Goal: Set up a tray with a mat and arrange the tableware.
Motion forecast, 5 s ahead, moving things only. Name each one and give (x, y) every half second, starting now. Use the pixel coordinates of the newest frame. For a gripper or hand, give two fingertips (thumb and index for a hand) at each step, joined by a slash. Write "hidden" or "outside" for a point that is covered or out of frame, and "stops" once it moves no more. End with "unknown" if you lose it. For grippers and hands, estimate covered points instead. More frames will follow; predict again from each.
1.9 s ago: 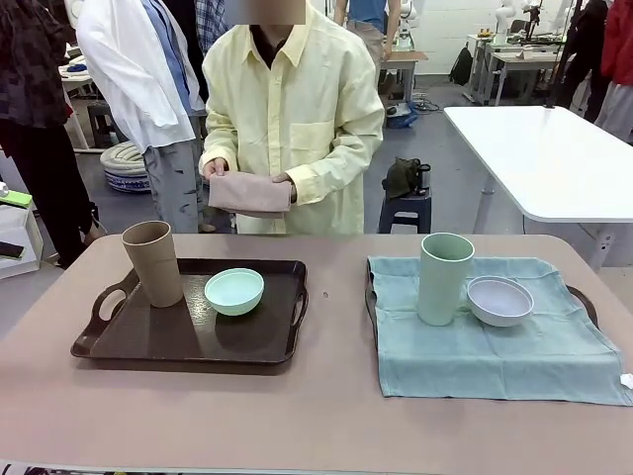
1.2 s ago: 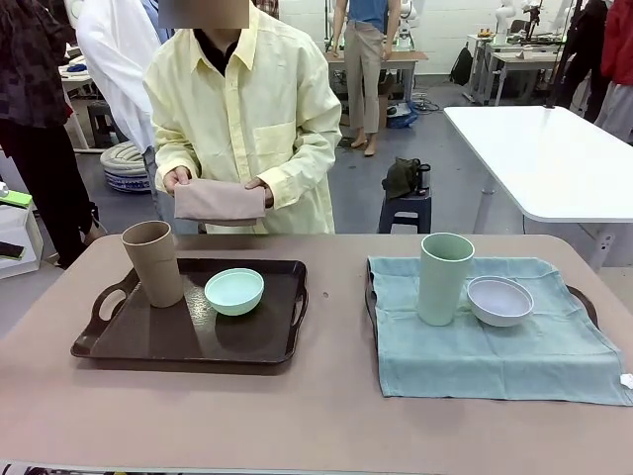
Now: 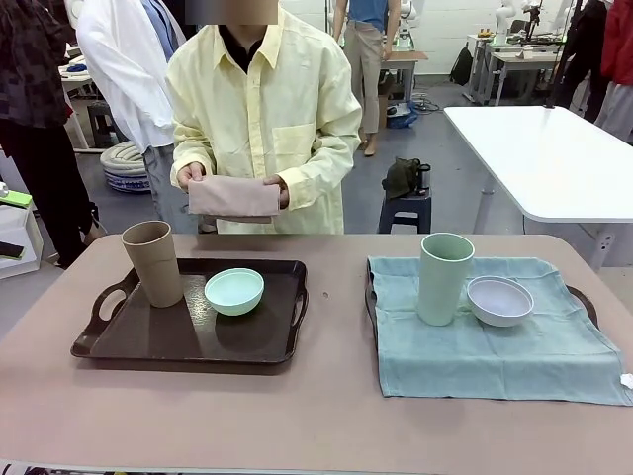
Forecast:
pinkish beige cloth mat: (233, 198) (240, 194) (254, 190) (250, 185) (254, 185) (257, 186) (261, 186) (253, 195) (246, 197) (238, 174) (226, 156)
hand on the left: (199, 179)/(191, 184) (205, 179)/(198, 186) (216, 200)/(218, 208) (231, 146)/(235, 160) (236, 145)/(238, 157) (240, 143)/(240, 154) (244, 142)/(242, 151) (213, 146)/(214, 157) (183, 147)/(187, 160) (161, 124)/(170, 140) (163, 80)/(172, 95)
hand on the right: (264, 182)/(272, 192) (274, 182)/(280, 191) (268, 147)/(273, 157) (253, 137)/(256, 146) (250, 137)/(255, 147) (247, 138)/(254, 148) (244, 139)/(253, 148) (275, 150)/(281, 159) (306, 155)/(308, 166) (324, 149)/(322, 163) (312, 164)/(311, 177)
robot's left gripper: (28, 206)/(22, 253) (28, 206)/(22, 252) (14, 160)/outside (5, 146)/outside (14, 166)/outside (13, 165)/outside (30, 137)/(33, 107) (63, 162)/(75, 131) (83, 180)/(102, 156) (81, 179)/(99, 155) (52, 197)/(67, 178)
robot's right gripper: outside outside outside/(631, 123) (526, 157)/(482, 137) (471, 195)/(431, 182) (470, 193)/(430, 182) (413, 187)/(375, 185) (357, 210)/(319, 215) (358, 209)/(321, 214) (359, 213)/(322, 219) (322, 222)/(282, 227)

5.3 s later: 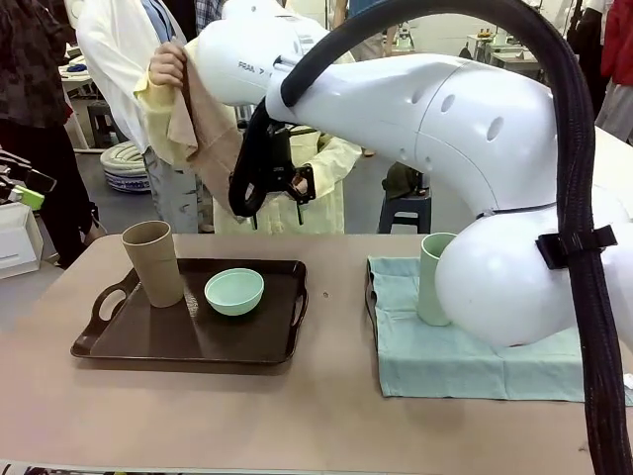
pinkish beige cloth mat: (220, 143) (234, 160) (247, 171) (254, 177) (261, 179) (268, 179) (275, 180) (269, 176) (258, 171) (245, 168) (231, 168)
hand on the left: (180, 47)/(185, 61) (201, 74)/(207, 86) (217, 87)/(223, 98) (226, 93)/(232, 104) (230, 96)/(236, 107) (232, 99)/(239, 110) (235, 102)/(242, 112) (228, 102)/(235, 112) (220, 101)/(227, 111) (207, 100)/(214, 110) (196, 100)/(201, 109)
hand on the right: (294, 179)/(296, 190) (275, 150)/(278, 160) (262, 133)/(267, 144) (260, 123)/(265, 134) (266, 118)/(271, 129) (273, 115)/(278, 126) (280, 111)/(284, 123) (281, 113)/(286, 127) (280, 117)/(287, 133) (272, 115)/(279, 131) (256, 108)/(262, 121)
robot's left gripper: (42, 203)/(54, 186) (40, 213)/(52, 197) (42, 216)/(54, 199) (47, 219)/(57, 202) (68, 236)/(77, 214) (87, 259)/(110, 230) (89, 257)/(111, 229) (99, 259)/(118, 235) (101, 253)/(117, 230) (105, 252)/(122, 229) (104, 251)/(122, 228)
robot's right gripper: (302, 223)/(260, 227) (287, 228)/(244, 232) (282, 235)/(240, 238) (283, 236)/(241, 240) (280, 243)/(239, 246) (285, 252)/(246, 255) (283, 252)/(244, 254) (271, 259)/(232, 260) (263, 286)/(222, 290) (260, 291)/(220, 293) (267, 286)/(228, 286)

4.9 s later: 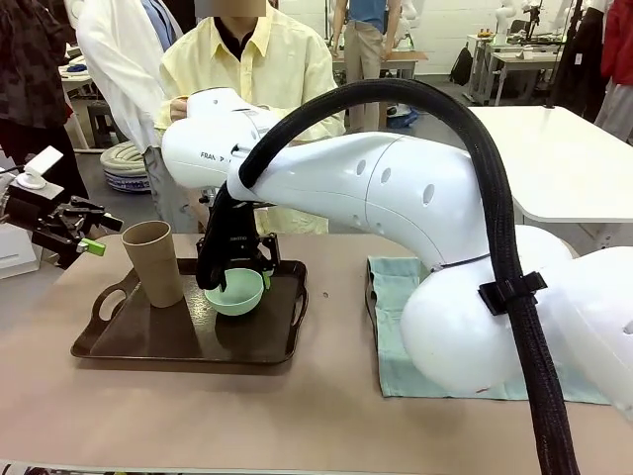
tall brown cup: (154, 264) (154, 264) (156, 264) (158, 263) (159, 264) (161, 264) (161, 263) (159, 263) (141, 245) (113, 216) (85, 187)
mint green bowl: (234, 291) (234, 291) (234, 291) (234, 291) (234, 291) (234, 291) (230, 290) (225, 290) (218, 268) (209, 233) (200, 197)
pinkish beige cloth mat: (229, 168) (235, 166) (241, 166) (243, 166) (242, 170) (239, 175) (239, 177) (240, 179) (243, 183) (248, 188) (253, 193)
hand on the left: (193, 100)/(199, 109) (208, 101)/(211, 109) (219, 102)/(221, 110) (225, 102)/(226, 110) (223, 108)/(225, 117) (221, 115)/(223, 125) (219, 119)/(222, 129) (217, 123)/(219, 133) (205, 129)/(206, 139) (186, 135)/(187, 146) (168, 142)/(168, 152)
hand on the right: (257, 108)/(263, 121) (252, 111)/(257, 123) (249, 109)/(254, 121) (244, 106)/(250, 118) (235, 102)/(244, 114) (236, 105)/(244, 117) (249, 113)/(254, 124) (263, 121)/(266, 132) (277, 127)/(281, 139) (290, 132)/(296, 145) (304, 138)/(311, 151)
robot's left gripper: (102, 251)/(119, 227) (121, 259)/(138, 236) (133, 267)/(150, 244) (143, 270)/(162, 248) (152, 277)/(171, 254) (166, 274)/(173, 266) (158, 277)/(173, 260) (156, 277)/(171, 259) (142, 264)/(160, 242) (113, 226)/(135, 202) (83, 209)/(109, 182)
robot's right gripper: (266, 287)/(226, 288) (276, 282)/(238, 281) (277, 283)/(240, 281) (278, 287)/(242, 284) (277, 288)/(240, 286) (273, 289)/(243, 287) (263, 293)/(250, 292) (255, 289)/(253, 289) (248, 274)/(246, 274) (236, 221)/(233, 221) (237, 200)/(234, 199)

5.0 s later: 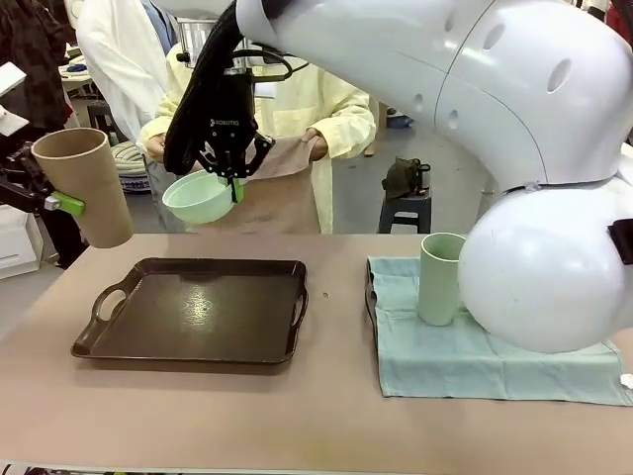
tall brown cup: (85, 187) (81, 188) (82, 189) (82, 189) (82, 189) (82, 189) (82, 189) (82, 189) (82, 189) (85, 195) (90, 207)
mint green bowl: (200, 197) (203, 196) (202, 196) (202, 196) (202, 196) (202, 196) (202, 196) (202, 196) (202, 196) (200, 203) (199, 217)
pinkish beige cloth mat: (253, 193) (258, 183) (257, 167) (237, 199) (203, 256) (189, 296) (191, 328) stops
hand on the left: (168, 142)/(168, 152) (164, 108)/(169, 121) (157, 78)/(166, 94) (138, 151)/(142, 164) (79, 251)/(88, 263) (71, 274)/(83, 286) (112, 262)/(119, 272) (141, 251)/(134, 255) (182, 206)/(176, 213) outside outside
hand on the right: (304, 138)/(311, 151) (324, 121)/(323, 133) (331, 95)/(326, 106) (311, 159)/(310, 169) (296, 250)/(292, 261) (301, 275)/(296, 287) (312, 269)/(311, 283) (305, 255)/(313, 262) (304, 207)/(303, 214) outside outside
robot's left gripper: (83, 209)/(109, 182) (78, 212)/(104, 184) (79, 212)/(105, 184) (79, 212)/(105, 184) (79, 212)/(105, 184) (79, 212)/(105, 184) (79, 212)/(105, 184) (79, 212)/(105, 184) (79, 212)/(105, 184) (79, 212)/(105, 184) (89, 231)/(111, 201)
robot's right gripper: (237, 200)/(234, 199) (240, 198)/(238, 197) (239, 198)/(236, 198) (239, 198)/(236, 198) (239, 198)/(236, 198) (239, 198)/(236, 198) (239, 198)/(236, 198) (239, 198)/(236, 198) (239, 198)/(236, 198) (239, 198)/(236, 198) (232, 218)/(230, 218)

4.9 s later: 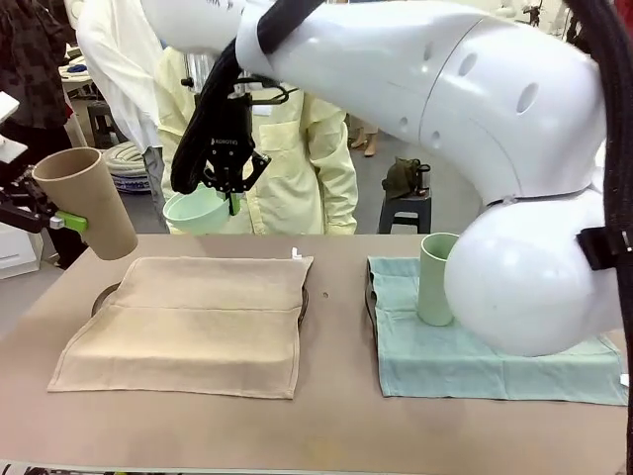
tall brown cup: (87, 202) (103, 229) (112, 244) (119, 255) (125, 259) (131, 259) (136, 265) (139, 269) (137, 271) stops
mint green bowl: (198, 210) (202, 243) (213, 253) (220, 261) (221, 265) (223, 274) (226, 286) stops
robot's left gripper: (85, 225)/(108, 196) (100, 251)/(121, 222) (110, 273)/(131, 245) (112, 274)/(132, 246) (119, 278)/(138, 251) (126, 278)/(144, 251) (133, 284)/(149, 258) (134, 286)/(150, 261) (130, 284)/(148, 258) (109, 287)/(127, 265) (79, 283)/(95, 260)
robot's right gripper: (234, 212)/(232, 212) (236, 246)/(234, 245) (245, 260)/(243, 260) (250, 261)/(248, 261) (251, 266)/(249, 266) (254, 276)/(251, 275) (256, 289)/(254, 289) (270, 288)/(241, 285) (270, 286)/(243, 284) (279, 263)/(236, 260) (280, 240)/(235, 235)

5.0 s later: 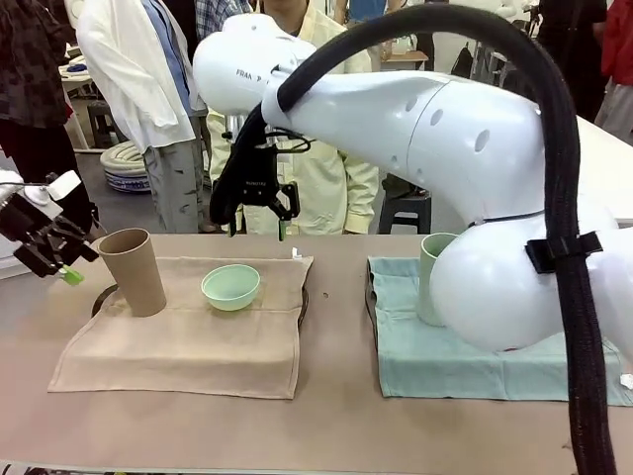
robot's left gripper: (79, 283)/(95, 260) (52, 254)/(57, 228) (106, 215)/(84, 191) (122, 206)/(98, 183) (125, 217)/(100, 196) (124, 213)/(99, 192) (124, 213)/(99, 192) (124, 213)/(99, 192) (124, 217)/(93, 204) (113, 188)/(78, 196) (79, 159)/(53, 187)
robot's right gripper: (280, 240)/(235, 235) (297, 186)/(242, 186) (338, 162)/(270, 174) (440, 191)/(365, 208) (438, 256)/(377, 262) (445, 241)/(380, 249) (445, 242)/(381, 250) (445, 242)/(380, 250) (493, 217)/(427, 216) (604, 222)/(546, 202) outside

